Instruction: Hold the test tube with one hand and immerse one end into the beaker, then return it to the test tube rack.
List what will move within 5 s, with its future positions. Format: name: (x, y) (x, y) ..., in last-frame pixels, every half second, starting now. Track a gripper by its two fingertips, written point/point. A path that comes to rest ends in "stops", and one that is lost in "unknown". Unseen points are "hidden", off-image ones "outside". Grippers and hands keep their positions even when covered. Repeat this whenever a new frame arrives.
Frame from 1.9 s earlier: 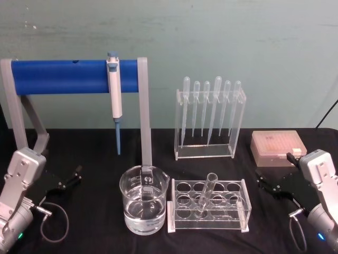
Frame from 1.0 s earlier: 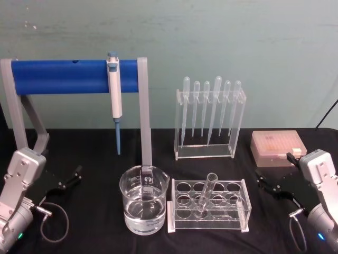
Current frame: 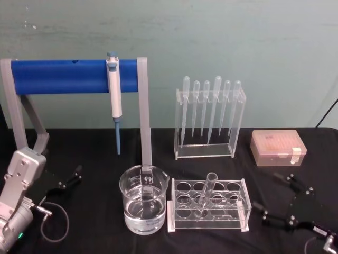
glass test tube: (205, 195) (205, 195) (205, 195) (205, 195) (205, 195) (205, 195) (205, 195) (208, 194) (209, 188) (210, 175) (211, 162)
robot's right gripper: (254, 207)/(273, 178) (227, 211)/(239, 179) (206, 215)/(215, 180) (198, 208)/(208, 173) (196, 206)/(206, 171) (196, 203)/(205, 172) (198, 196)/(203, 179) (201, 192)/(203, 183) (201, 186)/(204, 177) (202, 170)/(205, 162) (203, 156)/(206, 149)

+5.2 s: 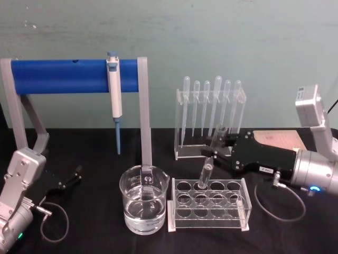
glass test tube: (212, 157) (210, 150) (198, 134) (167, 123) (146, 133) (145, 152) (145, 170) (145, 177) (146, 179) stops
robot's right gripper: (204, 150)/(207, 143) (203, 143)/(206, 136) (189, 127)/(192, 119) (157, 116)/(160, 108) (136, 129)/(139, 121) (140, 148)/(143, 140) (135, 165)/(137, 157) (136, 174)/(138, 166) (136, 175)/(139, 167) stops

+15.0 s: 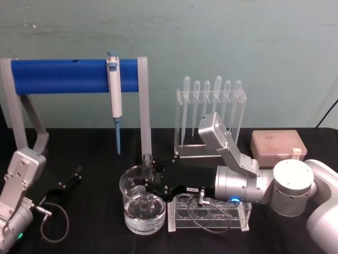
glass test tube: (146, 182) (146, 182) (146, 182) (146, 182) (146, 182) (146, 182) (146, 182) (146, 182) (146, 182) (146, 175) (147, 159)
robot's right gripper: (137, 179)/(139, 171) (137, 179)/(139, 171) (137, 179)/(139, 171) (137, 179)/(139, 171) (137, 179)/(139, 171) (137, 179)/(139, 171) (137, 179)/(139, 171) (137, 179)/(139, 171) (137, 179)/(139, 171) (138, 173)/(141, 165) (135, 152)/(138, 144)

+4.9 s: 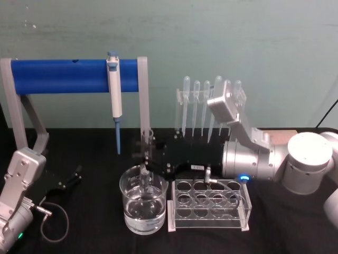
glass test tube: (146, 162) (159, 147) (191, 156) (212, 170) (214, 171) (209, 174) (208, 180) (207, 185) (208, 189) (208, 193) (208, 194)
robot's right gripper: (135, 156)/(138, 148) (146, 138)/(149, 130) (186, 152)/(190, 143) (205, 168)/(209, 160) (206, 165)/(209, 157) (202, 166)/(206, 159) (199, 174)/(203, 167) (199, 181)/(203, 173) (199, 184)/(203, 177) (199, 186)/(203, 179) (194, 192)/(205, 171)

